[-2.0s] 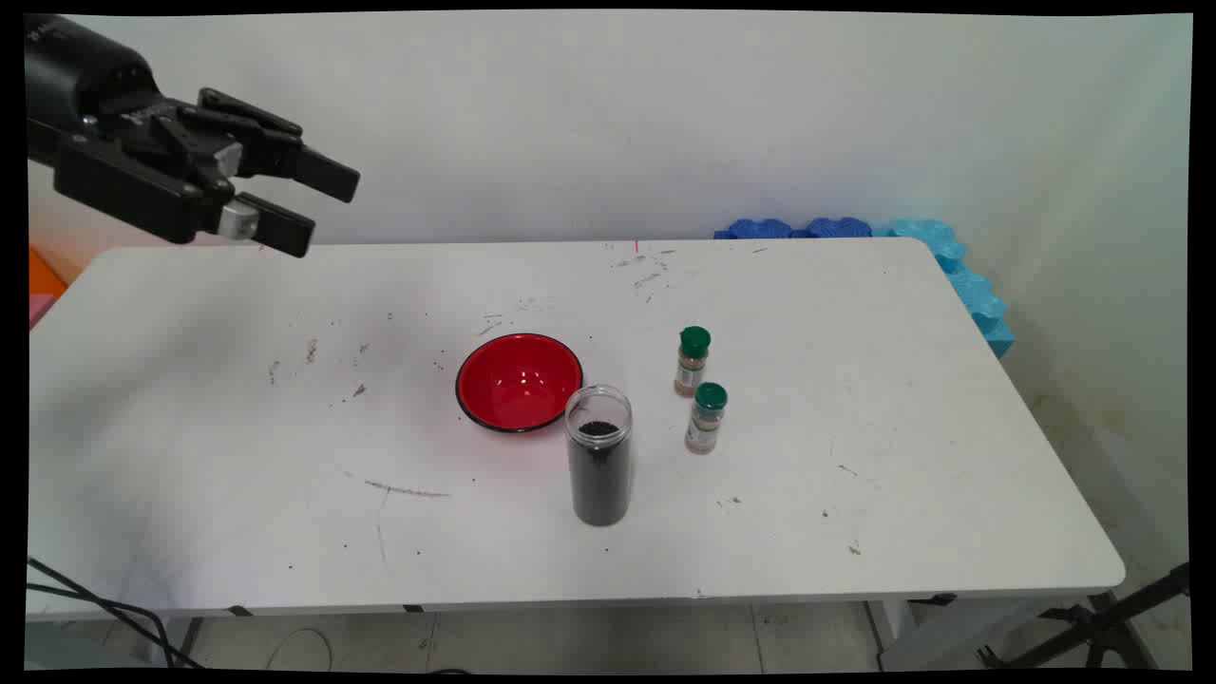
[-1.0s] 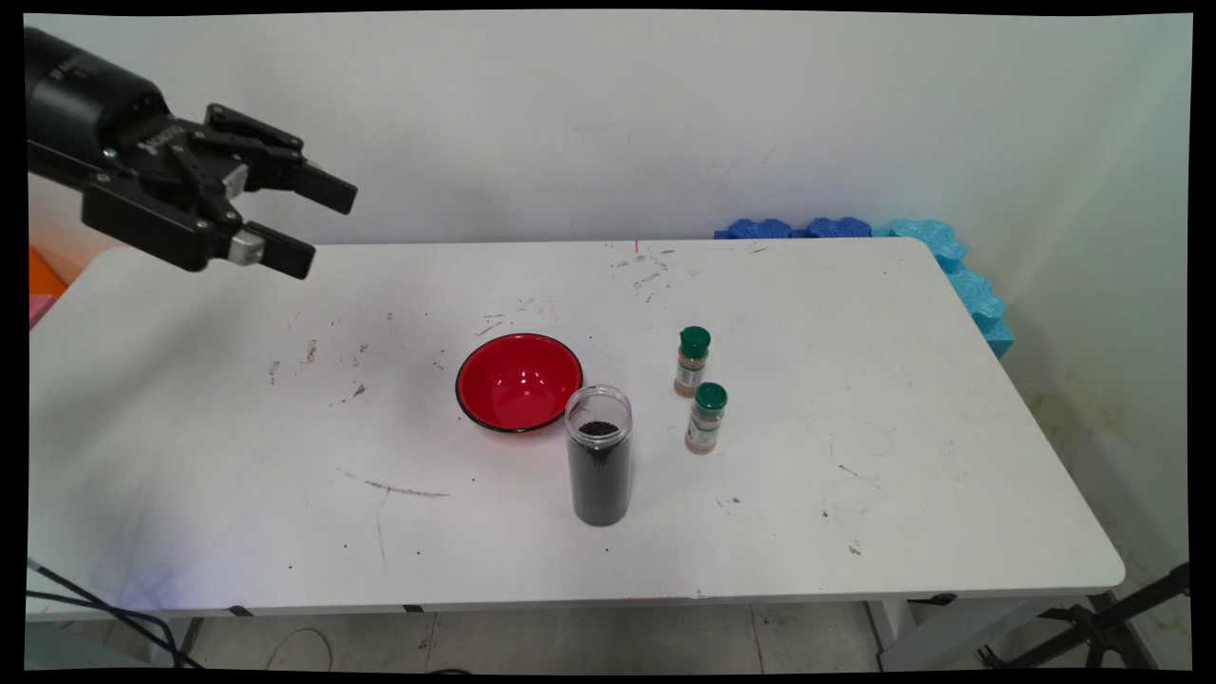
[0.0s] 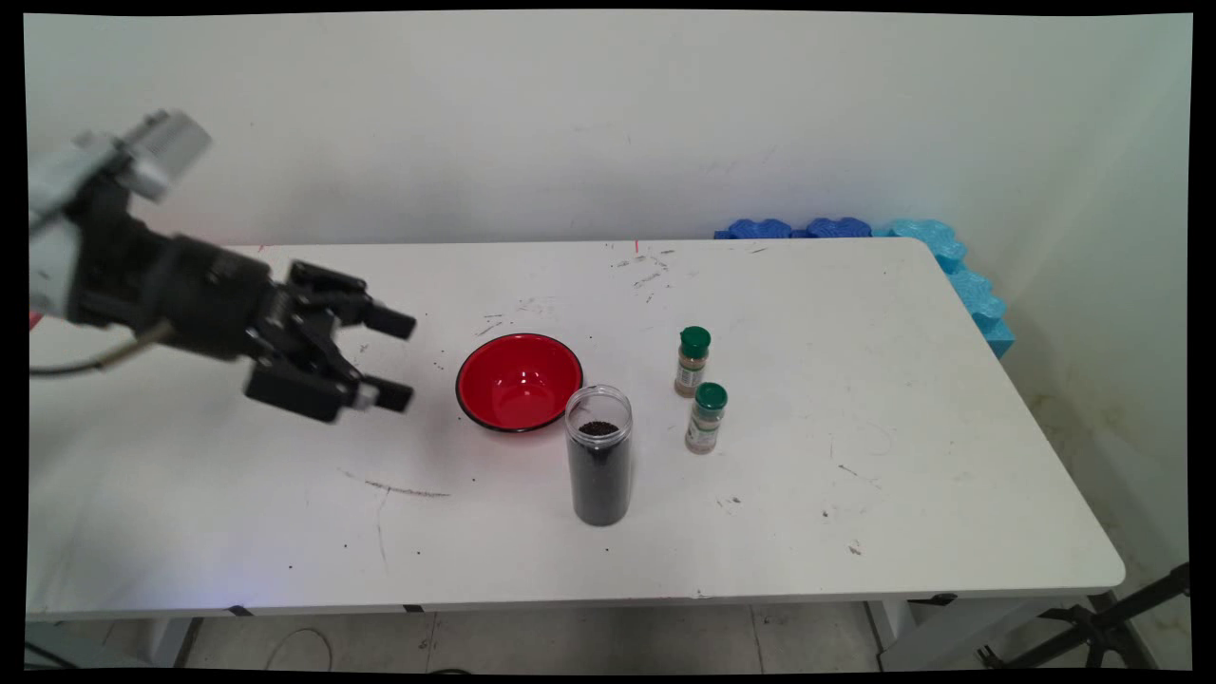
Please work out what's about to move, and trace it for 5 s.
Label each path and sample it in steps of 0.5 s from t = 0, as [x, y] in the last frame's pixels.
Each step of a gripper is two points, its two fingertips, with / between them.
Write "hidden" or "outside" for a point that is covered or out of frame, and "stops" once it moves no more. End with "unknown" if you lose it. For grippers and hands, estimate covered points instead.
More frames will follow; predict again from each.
clear jar of black grains: [599, 456] [599, 456] [599, 456] [599, 456] [599, 456] [599, 456] [595, 454] [558, 448] [519, 412] [478, 363] [456, 338]
black robot gripper: [407, 399]/[412, 327] [487, 445]/[476, 373] [541, 469]/[524, 399] [575, 477]/[558, 407] [600, 477]/[581, 408] [616, 476]/[597, 409] [614, 470]/[603, 420] [573, 470]/[562, 415] [528, 427]/[524, 374] [492, 371]/[487, 324] [472, 336]/[470, 303]

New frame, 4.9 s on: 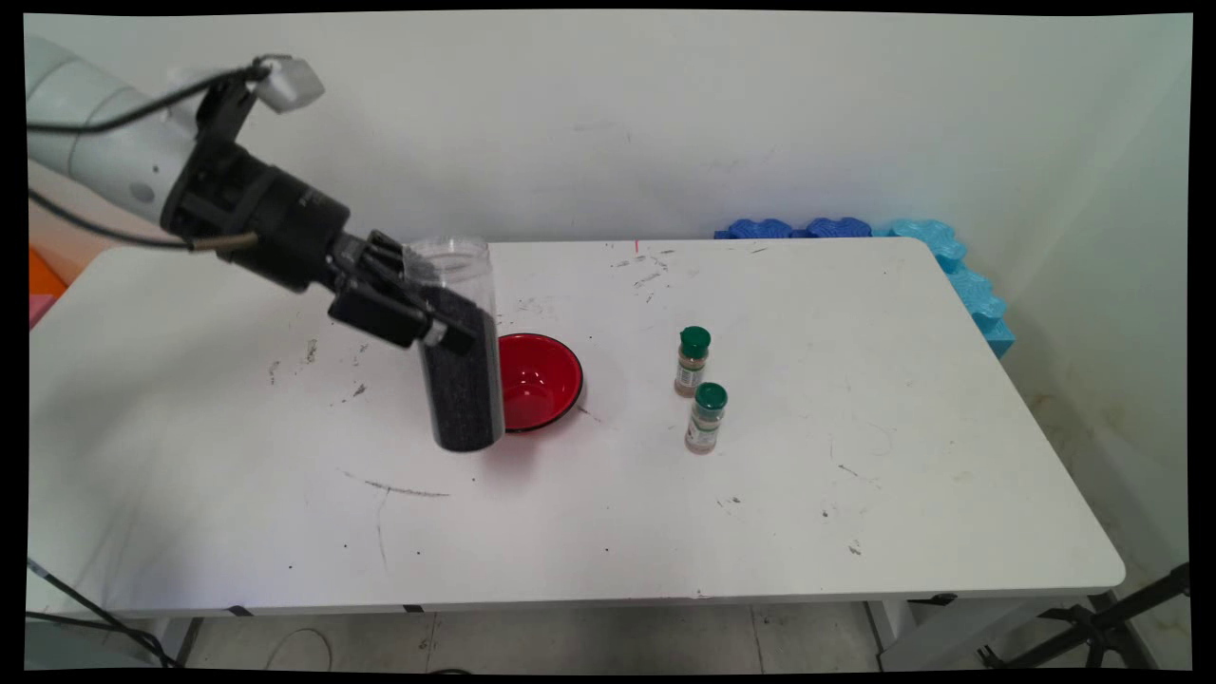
clear jar of black grains: [456, 342] [456, 328] [459, 342] [472, 358] [485, 372] [495, 380] [504, 387] [518, 386] [529, 386] [540, 378] [549, 370]
black robot gripper: [471, 344]/[469, 306] [475, 315]/[471, 295] [478, 323]/[475, 313] [494, 334]/[481, 336] [509, 342]/[486, 356] [515, 342]/[485, 367] [522, 342]/[485, 379] [532, 338]/[495, 385] [541, 336]/[503, 387] [549, 330]/[512, 386] [554, 323]/[518, 383]

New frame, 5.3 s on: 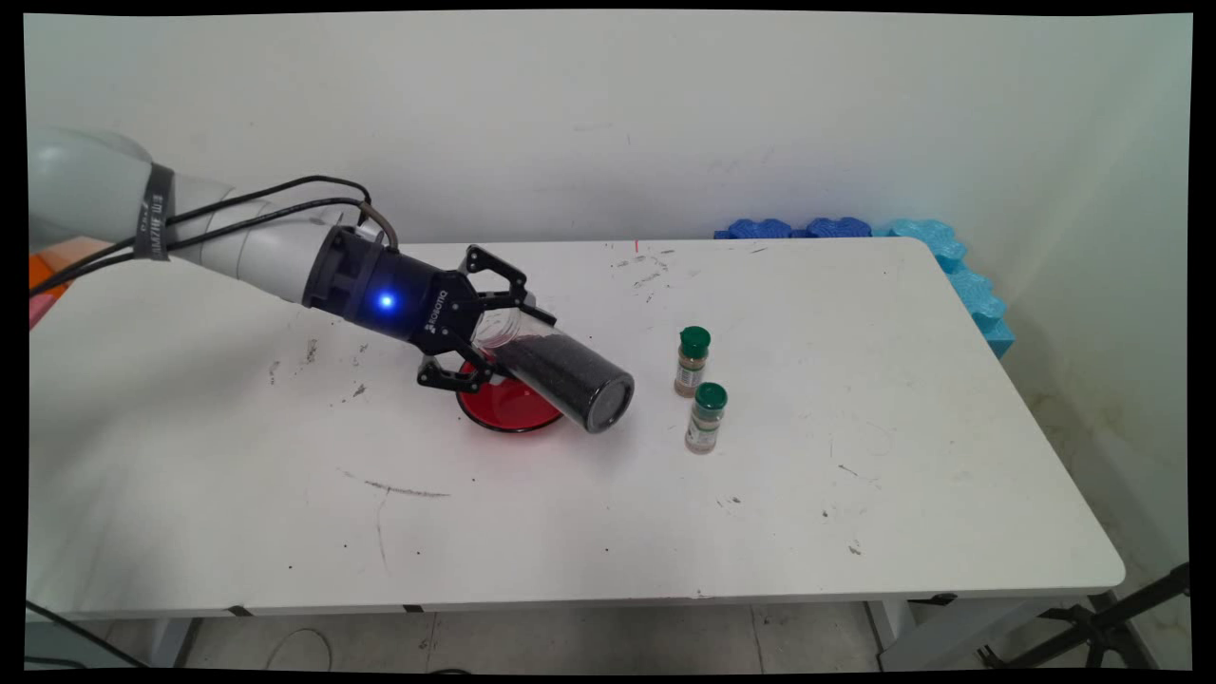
clear jar of black grains: [551, 365] [557, 352] [562, 340] [566, 331] [572, 320] [576, 309] stops
black robot gripper: [555, 321]/[521, 382] [556, 312]/[525, 375] [559, 302]/[531, 364] [562, 293]/[540, 354] [565, 283]/[549, 346] [567, 273]/[553, 339] [569, 269]/[557, 335] [569, 271]/[558, 337] [572, 269]/[558, 333] [576, 263]/[558, 319] [580, 257]/[557, 306]

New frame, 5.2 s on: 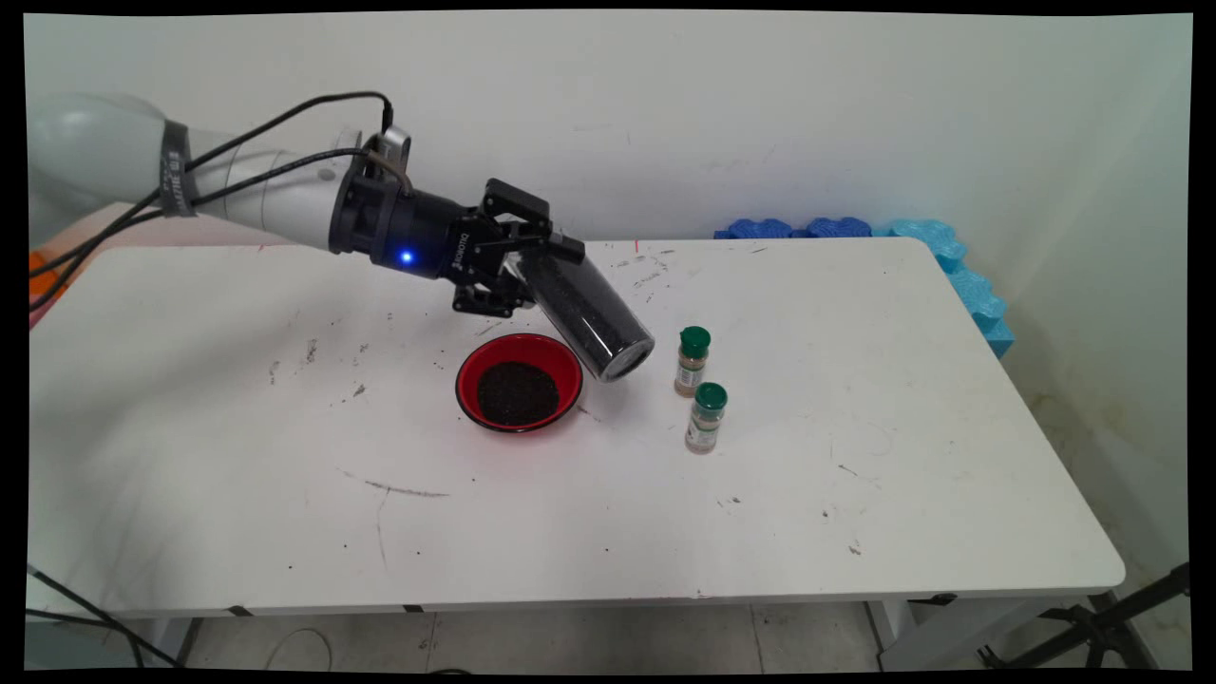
clear jar of black grains: [580, 300] [575, 293] [572, 285] [573, 275] [578, 275] [579, 285] [581, 300] [587, 346] [598, 382] [609, 406] [614, 423]
black robot gripper: [581, 255]/[557, 300] [583, 254]/[562, 285] [586, 252]/[568, 269] [590, 253]/[579, 250] [595, 274]/[586, 247] [596, 293]/[587, 258] [597, 314]/[590, 272] [603, 362]/[598, 317] [613, 401]/[607, 353] [625, 425]/[617, 376] [631, 442]/[623, 390]

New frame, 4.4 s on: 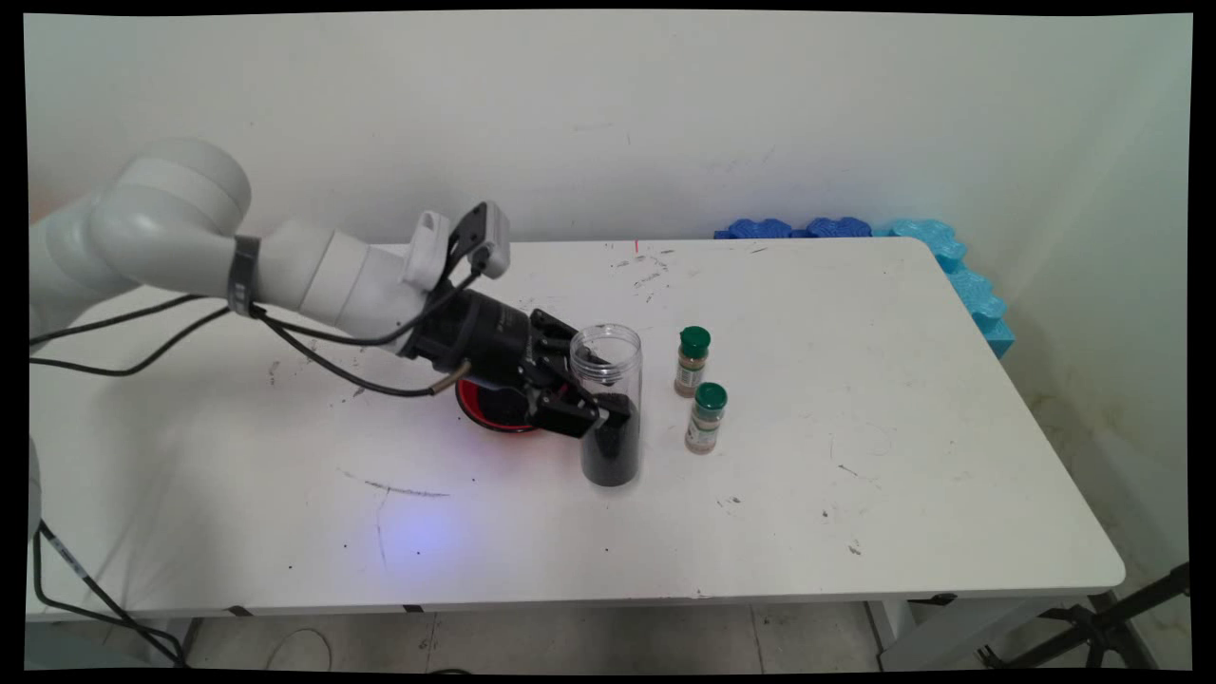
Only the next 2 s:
clear jar of black grains: [608, 403] [613, 421] [616, 429] stops
black robot gripper: [623, 422]/[616, 372] [630, 440]/[623, 388] [633, 448]/[623, 395] stops

